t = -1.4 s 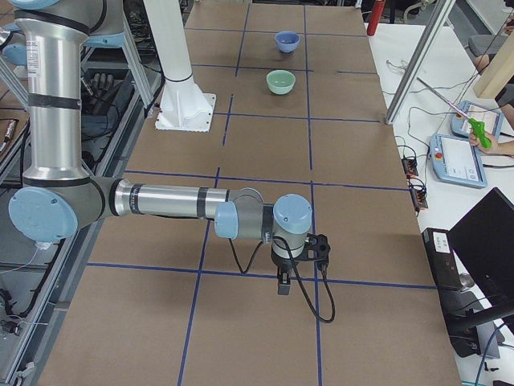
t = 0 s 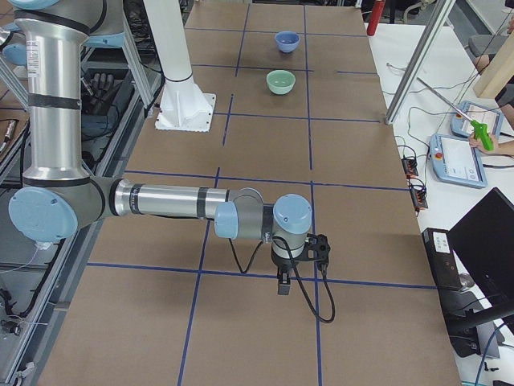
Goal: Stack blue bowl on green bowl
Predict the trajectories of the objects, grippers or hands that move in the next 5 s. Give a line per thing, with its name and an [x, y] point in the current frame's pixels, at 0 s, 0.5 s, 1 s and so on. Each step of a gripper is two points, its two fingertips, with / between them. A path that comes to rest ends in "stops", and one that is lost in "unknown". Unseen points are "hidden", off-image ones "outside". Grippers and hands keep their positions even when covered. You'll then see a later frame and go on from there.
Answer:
blue bowl: [287, 41] [287, 41] [287, 41] [290, 32] [293, 21] [297, 10] [293, 25] [291, 36] [286, 58] [284, 68] [283, 72]
right gripper: outside [287, 27]/[287, 24] [284, 36]/[284, 32] [287, 29]/[286, 25] [292, 16]/[291, 13] [296, 3]/[295, 1] [291, 19]/[290, 16] [287, 31]/[286, 28] [282, 52]/[281, 50] [284, 55]/[284, 53] [290, 48]/[290, 45]

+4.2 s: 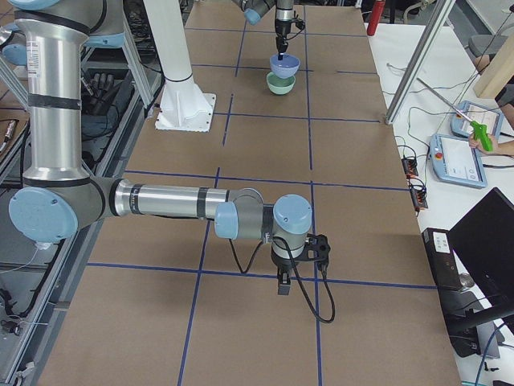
blue bowl: [284, 66] [283, 70] [282, 74] [281, 78] stops
right gripper: [280, 60]/[279, 58] [286, 53]/[286, 50] [292, 45]/[292, 42] [298, 37]/[298, 33] [304, 17]/[304, 14] outside outside outside outside outside outside

